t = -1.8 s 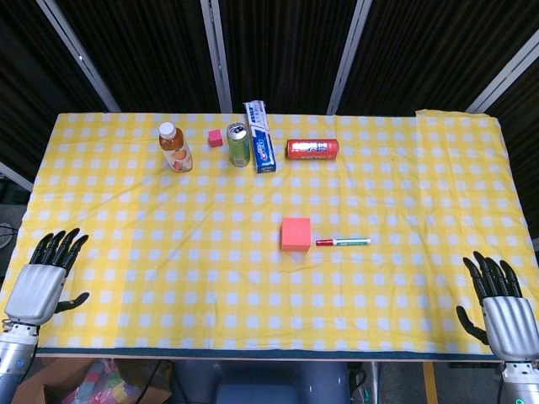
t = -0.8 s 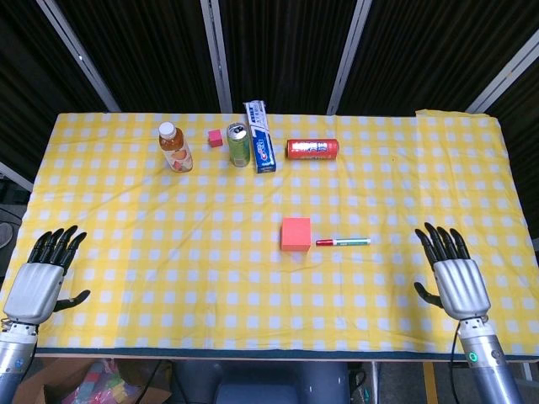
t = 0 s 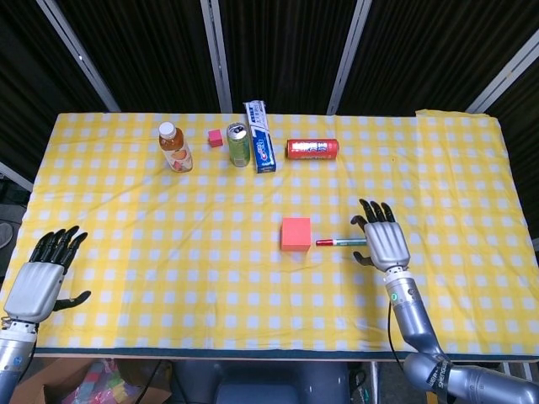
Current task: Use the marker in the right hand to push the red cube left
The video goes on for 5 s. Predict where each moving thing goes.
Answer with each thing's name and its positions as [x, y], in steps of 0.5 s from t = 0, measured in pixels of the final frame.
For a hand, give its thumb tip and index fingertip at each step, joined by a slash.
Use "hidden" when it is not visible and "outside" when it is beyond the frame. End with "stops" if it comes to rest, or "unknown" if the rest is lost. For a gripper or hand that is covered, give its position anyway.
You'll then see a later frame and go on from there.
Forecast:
large red cube: [296, 234] [296, 234] [296, 234] [296, 234] [296, 234] [296, 234] [281, 236] [268, 238] [264, 238] [256, 240] [244, 243]
marker with red cap: [344, 242] [344, 242] [344, 242] [340, 240] [339, 234] [340, 233] [324, 235] [314, 236] [317, 237] [305, 239] [288, 240]
right robot hand: [354, 252]/[351, 222] [350, 251]/[349, 224] [348, 250]/[349, 229] [344, 245]/[345, 232] [344, 238]/[344, 230] [345, 237]/[345, 229] [329, 239]/[329, 231] [319, 240]/[320, 232] [323, 240]/[323, 233] [311, 242]/[311, 235] [294, 244]/[294, 236]

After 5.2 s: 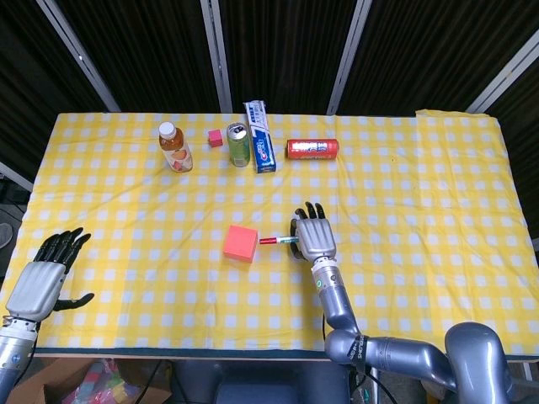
large red cube: [241, 244] [241, 244] [241, 244] [224, 247] [207, 250] [202, 251] stops
marker with red cap: [287, 240] [307, 242] [300, 245] [269, 246] [249, 252] [253, 249] [302, 236] [350, 238] [346, 246] stops
right robot hand: [292, 243]/[292, 236] [312, 245]/[313, 238] [305, 248]/[306, 242] [275, 249]/[276, 242] [254, 255]/[255, 248] [258, 252]/[259, 244] [307, 239]/[308, 232] [355, 242]/[357, 235] [357, 246]/[355, 231] [363, 244]/[360, 211] [429, 278]/[430, 232]

